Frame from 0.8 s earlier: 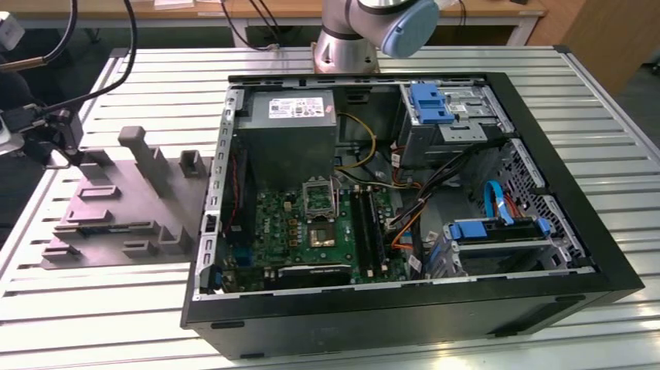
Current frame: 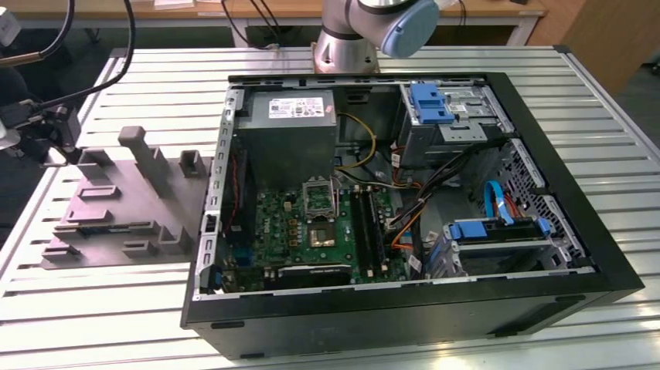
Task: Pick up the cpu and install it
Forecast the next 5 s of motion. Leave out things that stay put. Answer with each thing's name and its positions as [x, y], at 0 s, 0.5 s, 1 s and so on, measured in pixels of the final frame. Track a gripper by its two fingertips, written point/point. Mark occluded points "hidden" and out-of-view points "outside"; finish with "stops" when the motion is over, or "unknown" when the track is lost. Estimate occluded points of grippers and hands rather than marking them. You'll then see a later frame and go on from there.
small square CPU chip: [56, 164] [53, 163] [51, 161] [48, 159] [47, 158] [46, 158] [45, 157] [44, 156] [43, 155] stops
gripper: [79, 166]/[51, 167] [78, 165]/[50, 166] [76, 163]/[48, 164] [73, 160]/[45, 161] [71, 158]/[43, 159] [71, 158]/[43, 159] [70, 158]/[42, 158] [70, 158]/[42, 159] [70, 157]/[41, 158] stops

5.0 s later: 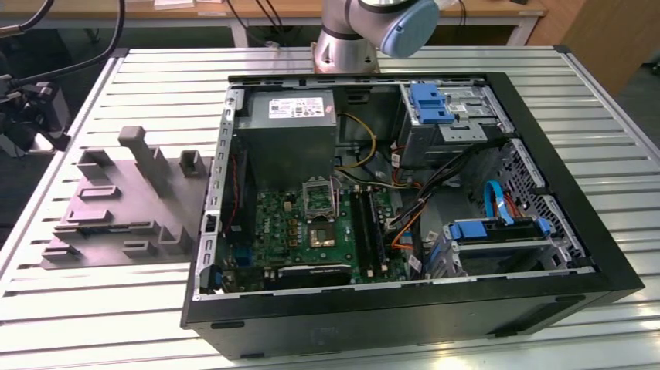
small square CPU chip: [39, 152] [39, 149] [38, 146] [38, 144] [37, 141] [36, 141] [35, 140] [34, 139] [33, 138] [31, 136] [29, 134]
gripper: [66, 153]/[37, 154] [64, 151]/[35, 152] [59, 145]/[29, 146] [61, 144]/[31, 144] [64, 143]/[34, 144] [64, 143]/[34, 144] [64, 143]/[34, 144] [62, 141]/[32, 142] [60, 139]/[30, 140] stops

